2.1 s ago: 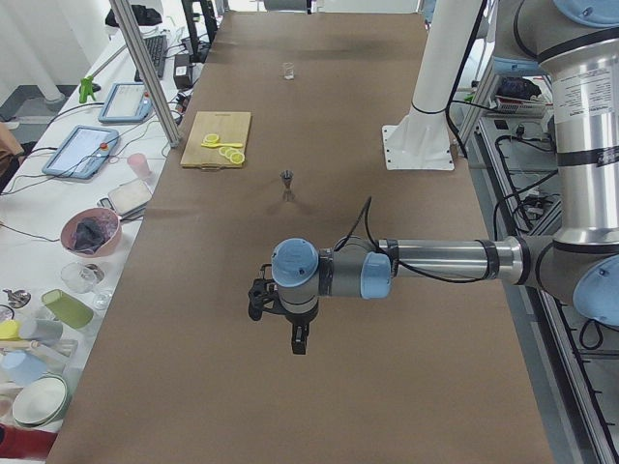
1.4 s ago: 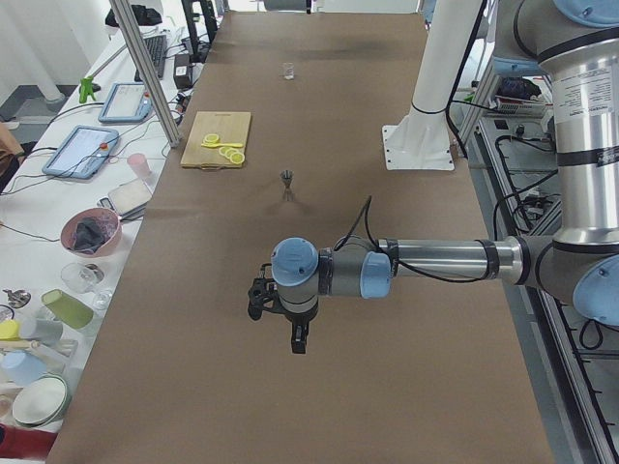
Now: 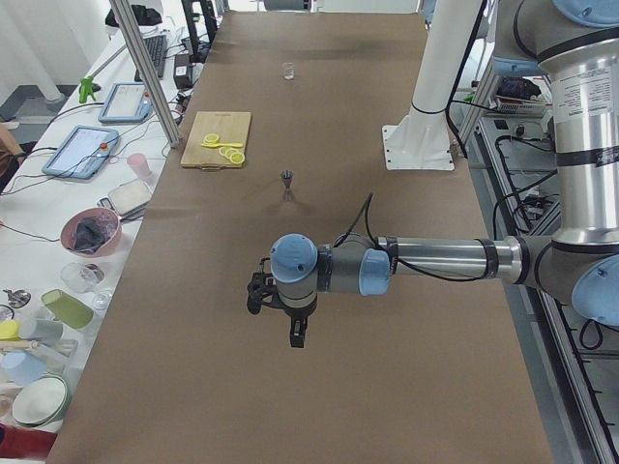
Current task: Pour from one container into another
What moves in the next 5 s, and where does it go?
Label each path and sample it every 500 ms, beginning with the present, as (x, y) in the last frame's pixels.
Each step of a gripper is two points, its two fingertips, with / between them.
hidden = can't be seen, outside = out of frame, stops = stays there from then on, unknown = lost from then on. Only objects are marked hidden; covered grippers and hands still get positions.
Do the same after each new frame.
robot's left gripper: (300, 339)/(304, 304) (300, 337)/(305, 302) (301, 336)/(305, 301) (300, 335)/(304, 301) (300, 335)/(302, 300) (297, 327)/(298, 293) (297, 303)/(297, 271) (289, 263)/(287, 235) (292, 229)/(290, 203) (303, 196)/(299, 172) (319, 176)/(315, 153)
robot's right gripper: (308, 12)/(308, 4) (308, 9)/(308, 2) (309, 9)/(309, 1) (308, 8)/(308, 0) (308, 7)/outside (311, 8)/(307, 2) (315, 10)/(309, 5) (318, 16)/(311, 11) (319, 26)/(312, 22) (317, 39)/(310, 35) (311, 51)/(301, 46)

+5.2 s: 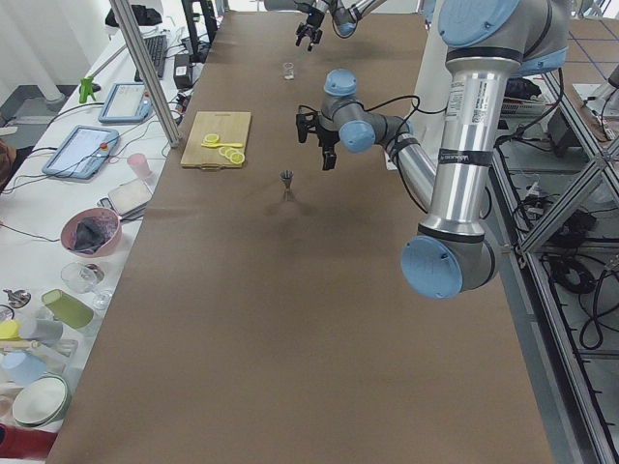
robot's left gripper: (326, 170)/(322, 148) (343, 166)/(341, 145) (348, 170)/(348, 150) (335, 172)/(336, 153) (326, 175)/(327, 157) (318, 182)/(316, 163) (304, 194)/(301, 175) (300, 194)/(297, 176) (291, 193)/(289, 175) stops
robot's right gripper: (310, 54)/(299, 49) (311, 57)/(298, 52) (313, 59)/(299, 54) (314, 58)/(300, 54) (314, 56)/(300, 52) (310, 57)/(295, 52) (307, 59)/(292, 54) (304, 62)/(289, 56) (301, 67)/(286, 61) (299, 71)/(284, 66) (298, 74)/(283, 68)

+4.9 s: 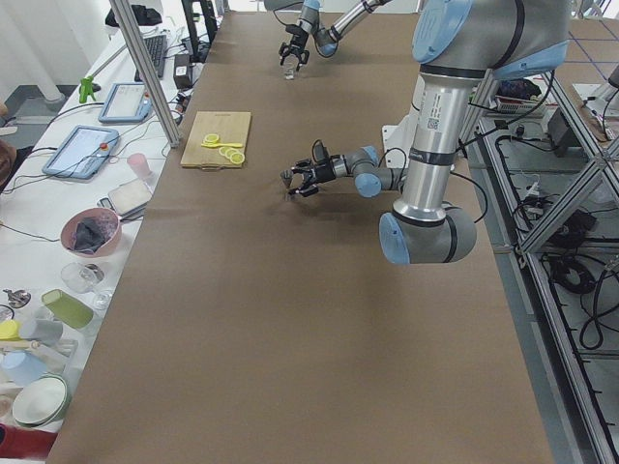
steel jigger: (287, 186) (287, 186) (287, 186) (287, 186) (287, 186) (287, 186) (287, 186) (287, 186) (282, 179) (277, 167) (276, 141)
robot's left gripper: (289, 192)/(286, 175) (288, 193)/(286, 176) (290, 196)/(288, 179) (290, 196)/(288, 180) (288, 196)/(285, 181) (285, 197)/(282, 182) (283, 195)/(281, 183) (281, 192)/(281, 187) (278, 188)/(278, 184) (269, 174)/(269, 171) (268, 144)/(269, 141)
robot's right gripper: (298, 73)/(284, 68) (297, 75)/(283, 70) (295, 77)/(282, 71) (293, 77)/(281, 72) (292, 77)/(281, 73) (291, 77)/(281, 73) (291, 77)/(282, 73) (292, 77)/(283, 73) (291, 77)/(284, 74) (289, 76)/(282, 73) (283, 73)/(276, 70)

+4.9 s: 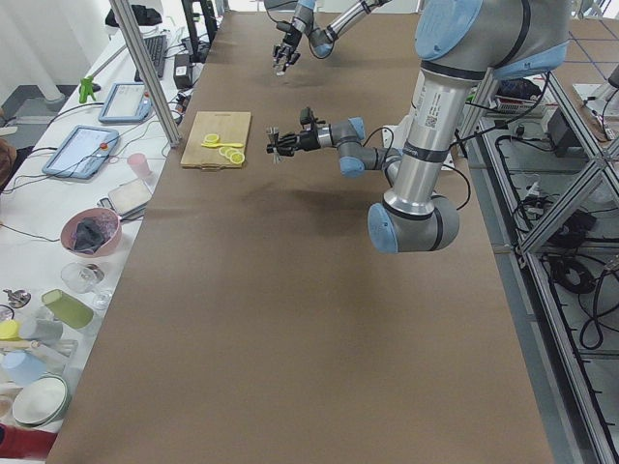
steel jigger: (275, 145) (284, 126) (293, 111) (298, 105) (303, 99) (308, 94) (310, 94) (312, 95) (314, 98) stops
small clear glass cup: (280, 67) (278, 63) (277, 59) (279, 57) (280, 56) (283, 55) (288, 57) (294, 59) (296, 61) stops
robot's left gripper: (268, 151)/(268, 148) (275, 126)/(277, 124) (289, 116)/(291, 113) (295, 109)/(298, 107) (298, 102)/(301, 100) (303, 99)/(307, 97) (306, 99)/(309, 97) (308, 99)/(311, 97) (308, 101)/(312, 99) (310, 105)/(314, 103) (310, 106)/(313, 104)
robot's right gripper: (285, 74)/(277, 70) (280, 71)/(272, 68) (282, 67)/(273, 64) (285, 64)/(275, 61) (288, 62)/(277, 59) (289, 64)/(278, 62) (297, 67)/(285, 66) (303, 68)/(291, 68) stops

